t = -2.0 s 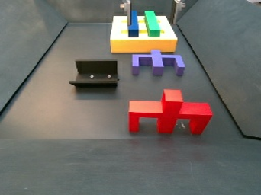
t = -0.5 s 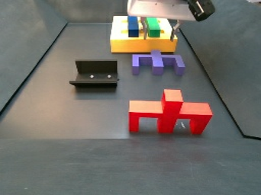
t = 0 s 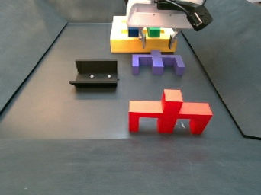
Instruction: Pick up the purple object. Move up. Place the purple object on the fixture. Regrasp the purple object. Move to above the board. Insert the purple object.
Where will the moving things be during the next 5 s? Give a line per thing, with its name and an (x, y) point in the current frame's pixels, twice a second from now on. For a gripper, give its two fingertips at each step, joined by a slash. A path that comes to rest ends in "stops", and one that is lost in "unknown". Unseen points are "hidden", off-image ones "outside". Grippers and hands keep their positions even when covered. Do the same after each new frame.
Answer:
purple three-pronged block: (157, 62) (157, 62) (157, 62) (159, 61) (158, 61) (159, 60) (158, 57) (158, 45) (148, 40) (136, 35) (124, 35)
gripper: (144, 46)/(168, 47) (141, 52)/(165, 52) (142, 55)/(166, 54) (150, 55)/(161, 55) (149, 55)/(159, 54) (149, 54)/(160, 53) (149, 49)/(160, 49) (149, 38)/(161, 37) (135, 27)/(148, 27) (126, 23)/(140, 23) (116, 20)/(130, 20)

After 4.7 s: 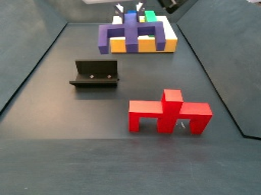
purple three-pronged block: (131, 33) (120, 35) (111, 44) (104, 56) (98, 62) (95, 64) stops
gripper: (122, 21)/(136, 20) (112, 20)/(126, 20) (104, 26)/(118, 27) (97, 42)/(111, 43) (89, 49)/(102, 49) (83, 50)/(107, 50) (76, 46)/(106, 45) (70, 41)/(101, 39) (68, 40)/(100, 38) (70, 37)/(102, 35) (73, 36)/(105, 34)

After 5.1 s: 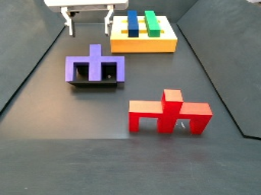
purple three-pronged block: (95, 65) (95, 65) (95, 65) (95, 65) (94, 64) (94, 64) (94, 64) (94, 60) (83, 12) hidden hidden
gripper: (73, 36)/(105, 34) (76, 47)/(106, 46) (79, 54)/(108, 53) (80, 56)/(109, 56) (89, 56)/(102, 56) (88, 56)/(101, 56) (88, 56)/(101, 56) (88, 54)/(101, 54) outside outside outside

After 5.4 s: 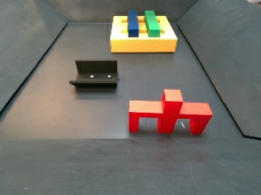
purple three-pronged block: hidden hidden hidden hidden (142, 1) (142, 3) (142, 6) (142, 9) (142, 10) (141, 12) (141, 13)
gripper: outside outside outside outside outside outside outside (136, 2)/(146, 1) (136, 2)/(146, 2) (136, 3)/(145, 3) (135, 5)/(144, 5)

